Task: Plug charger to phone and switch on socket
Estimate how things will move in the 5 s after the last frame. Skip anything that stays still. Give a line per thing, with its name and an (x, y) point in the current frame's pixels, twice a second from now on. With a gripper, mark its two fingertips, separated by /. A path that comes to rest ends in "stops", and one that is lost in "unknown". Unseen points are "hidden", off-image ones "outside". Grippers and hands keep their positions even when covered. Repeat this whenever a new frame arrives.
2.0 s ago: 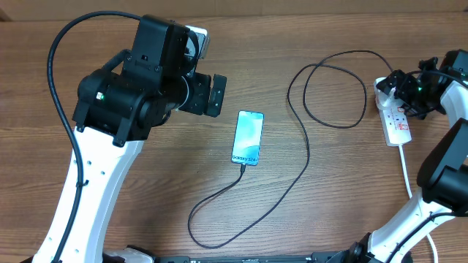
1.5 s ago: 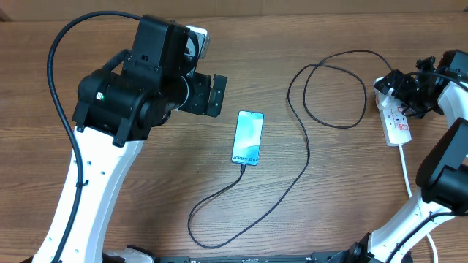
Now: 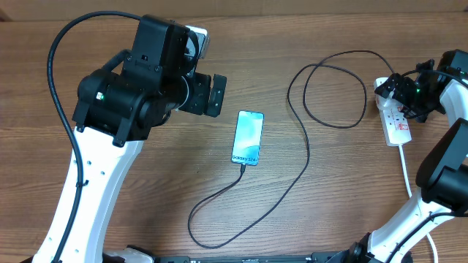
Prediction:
robot's right gripper: (378, 91)/(403, 108) (377, 89)/(402, 106) (377, 90)/(401, 107) (376, 91)/(401, 108) (376, 91)/(400, 108) (376, 92)/(400, 108) (375, 92)/(399, 108) (372, 92)/(394, 109) (371, 95)/(393, 114) (393, 88)/(421, 111) (411, 90)/(445, 116)

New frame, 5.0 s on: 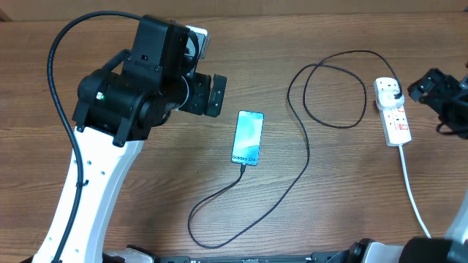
robot's left gripper: (176, 80)/(221, 91) (176, 80)/(221, 91) (176, 80)/(221, 91) (176, 80)/(221, 91) (173, 91)/(217, 102) (157, 94)/(204, 104) (137, 99)/(182, 106) (114, 122)/(161, 130) (112, 140)/(156, 143) (118, 150)/(157, 148) (121, 156)/(159, 153)

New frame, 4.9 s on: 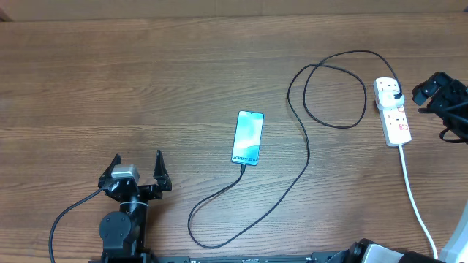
robot's right gripper: (417, 92)/(451, 119) (417, 92)/(451, 119) (417, 92)/(451, 119) (417, 91)/(451, 118) (387, 57)/(424, 73) (329, 83)/(367, 75) (323, 131)/(358, 124) (320, 151)/(354, 147) (326, 149)/(361, 146) (333, 147)/(369, 146) (328, 150)/(366, 144)

